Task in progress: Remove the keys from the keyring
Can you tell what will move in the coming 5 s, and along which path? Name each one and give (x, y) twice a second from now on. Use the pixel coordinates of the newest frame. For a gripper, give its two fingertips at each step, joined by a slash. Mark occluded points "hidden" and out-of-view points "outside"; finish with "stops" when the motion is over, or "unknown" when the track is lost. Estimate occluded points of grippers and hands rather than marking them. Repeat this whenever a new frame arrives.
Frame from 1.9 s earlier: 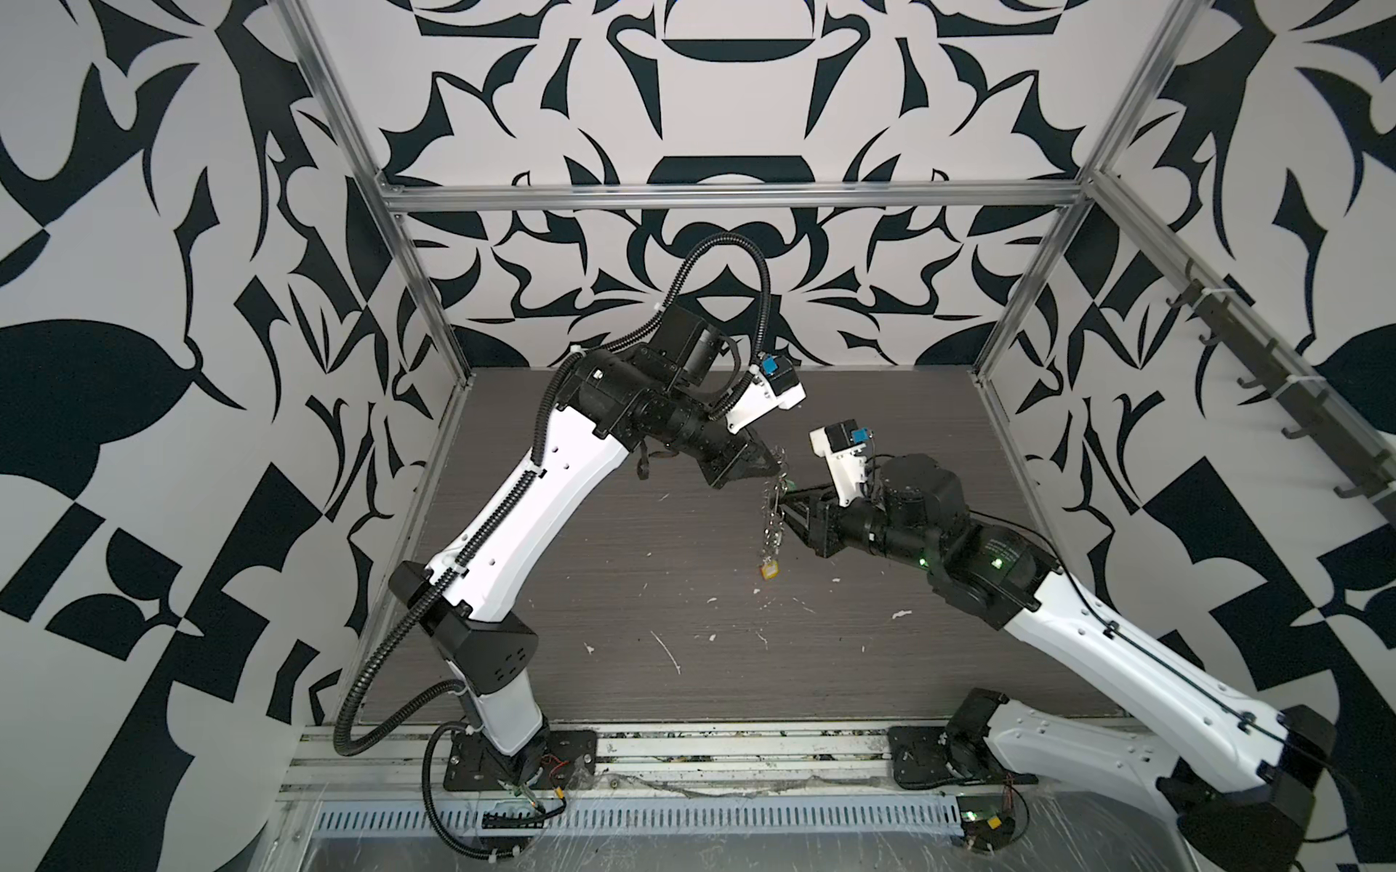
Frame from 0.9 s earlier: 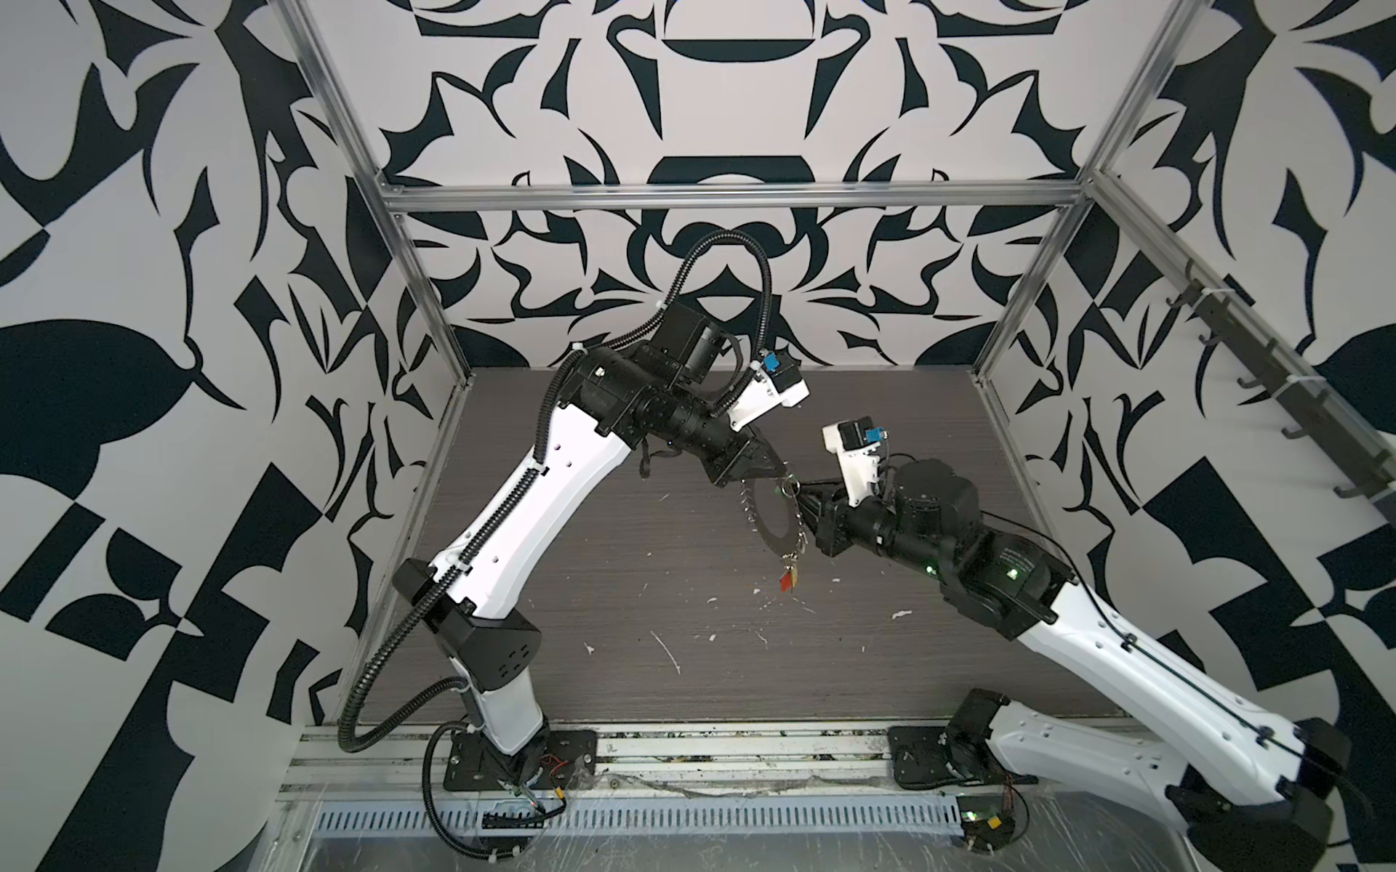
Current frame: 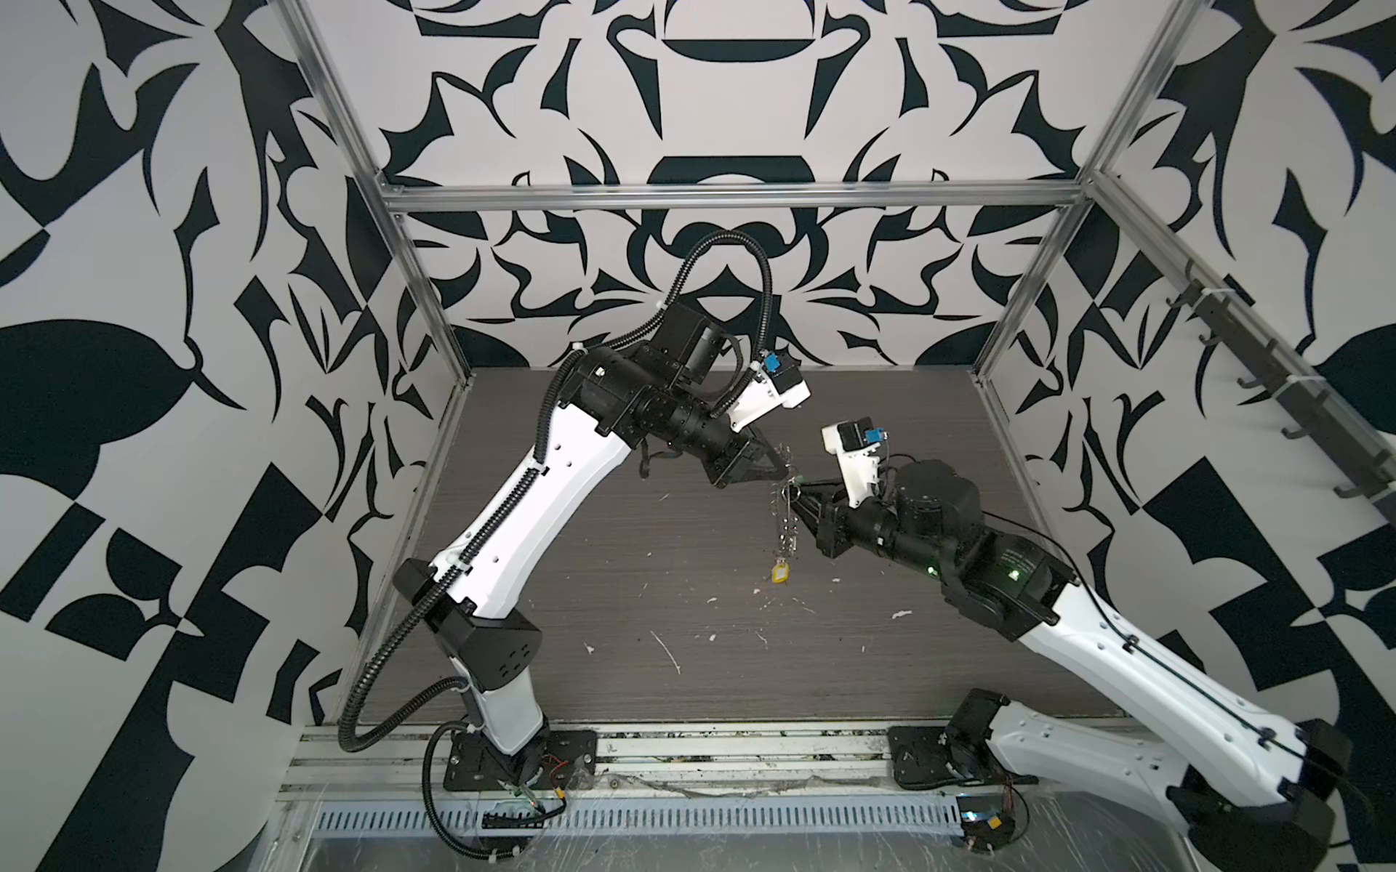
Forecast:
large metal keyring with colored keys: (785, 510) (781, 523) (781, 525) (783, 531) (783, 533) (786, 537) (786, 542) (789, 545) stops
left gripper: (790, 471)/(785, 477) (790, 473)/(785, 480) (790, 477)/(785, 484) (787, 483)/(783, 490) (787, 487)/(783, 493) (789, 490)/(784, 496) (791, 492)/(787, 498) (792, 493)/(787, 500) (793, 493)/(786, 502) stops
right gripper: (790, 484)/(790, 501) (794, 488)/(796, 501) (794, 497)/(796, 506) (794, 503)/(794, 511) (794, 507)/(796, 514) stops

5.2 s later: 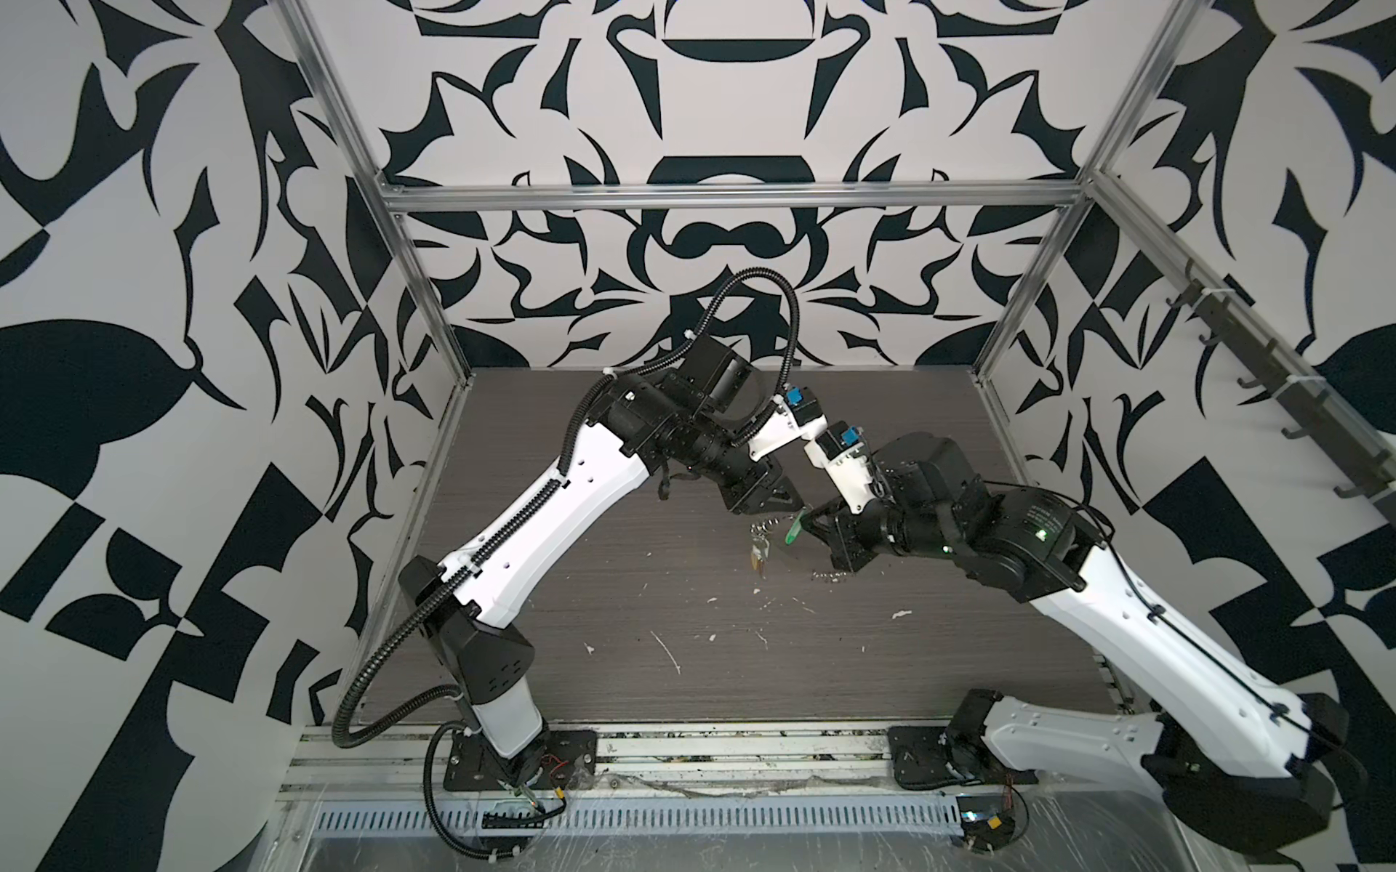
left gripper: (803, 501)/(796, 510) (808, 501)/(802, 509) (810, 503)/(806, 510) (811, 506)/(807, 512) (811, 505)/(807, 512) (811, 504)/(807, 510) (808, 503)/(804, 510) (802, 499)/(798, 505) (796, 498)/(791, 505) (790, 506)/(785, 512) (782, 525)/(778, 531)

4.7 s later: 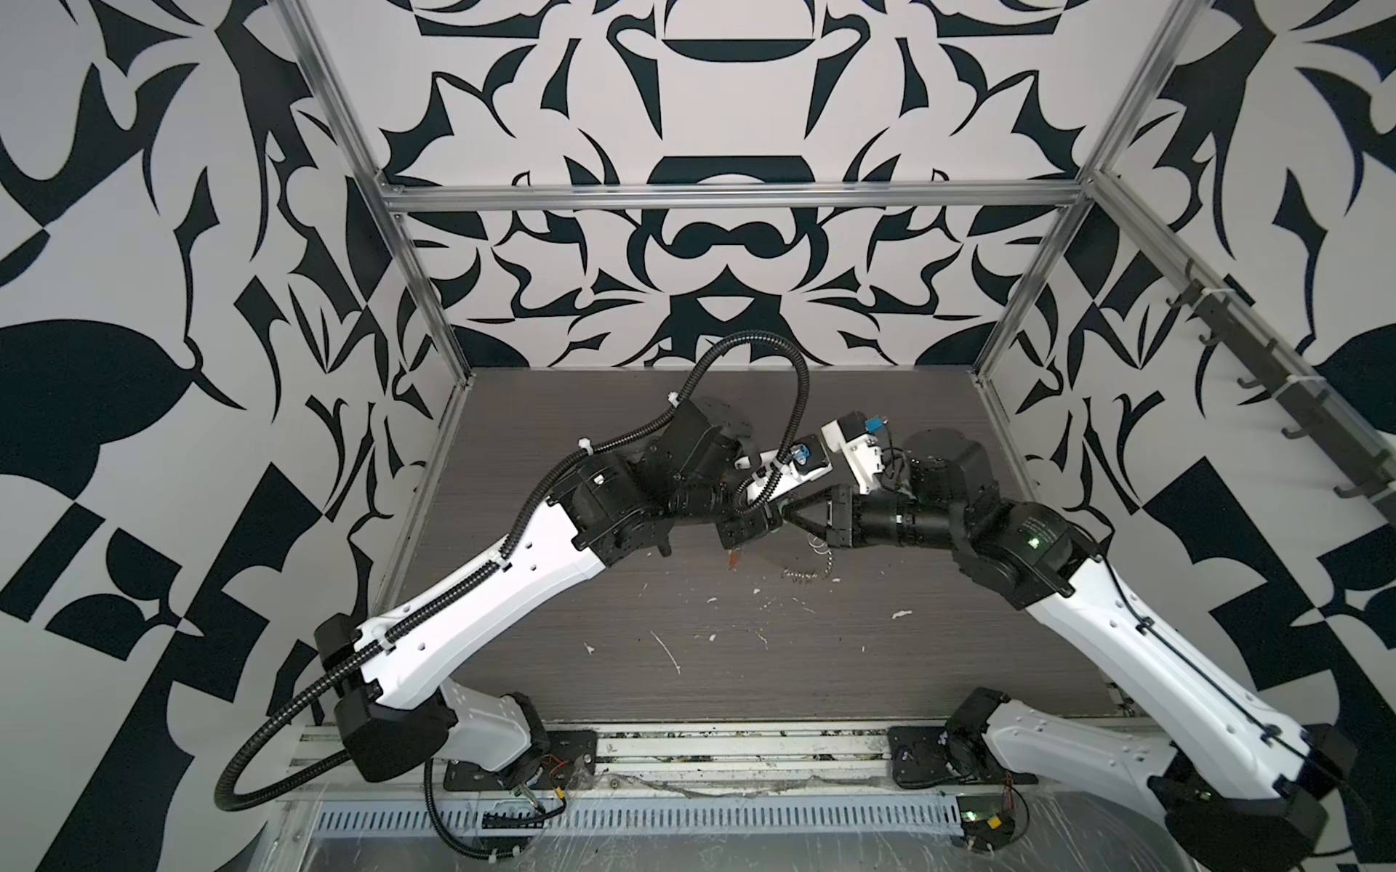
large metal keyring with colored keys: (787, 545) (787, 573) (803, 593) (800, 593) (802, 593) (804, 599) (803, 602) (799, 600) stops
left gripper: (787, 508)/(783, 514) (779, 536)/(774, 543) (766, 556)/(759, 562) (755, 554)/(748, 562) (772, 554)/(770, 573) (784, 558)/(783, 572) (790, 560)/(787, 568) stops
right gripper: (781, 508)/(783, 514) (781, 536)/(783, 543) (785, 565)/(787, 571) (794, 571)/(798, 580) (799, 562)/(803, 571) (800, 559)/(804, 568) (798, 561)/(801, 570) (795, 562)/(797, 571) stops

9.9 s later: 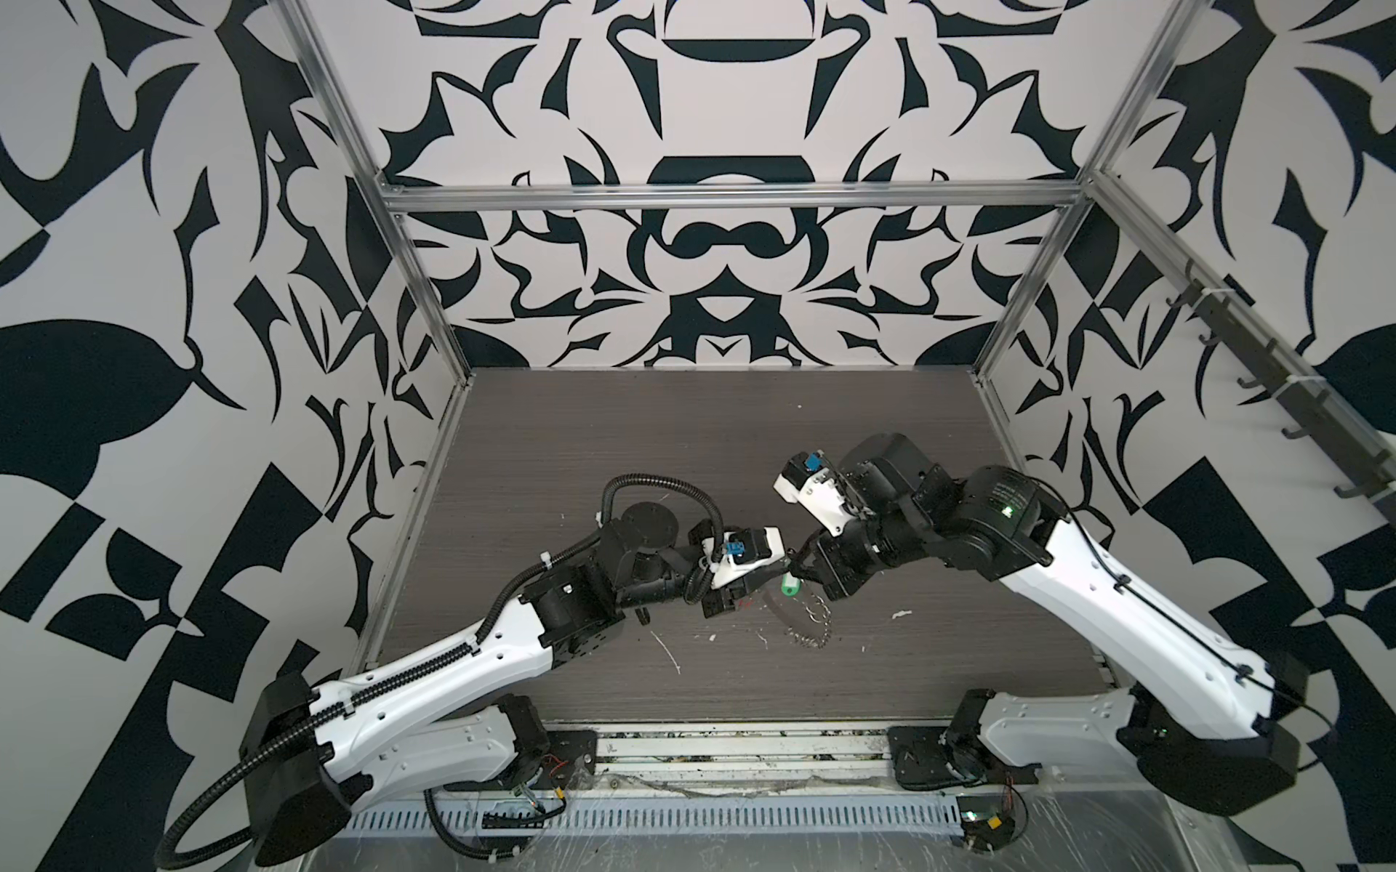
left gripper: (792, 560)/(790, 567) (787, 559)/(785, 566) (783, 558)/(781, 565) (774, 556)/(771, 564) (763, 553)/(759, 564) (769, 553)/(769, 567) (779, 556)/(782, 570) (787, 565)/(785, 573) (784, 562)/(782, 569) stops

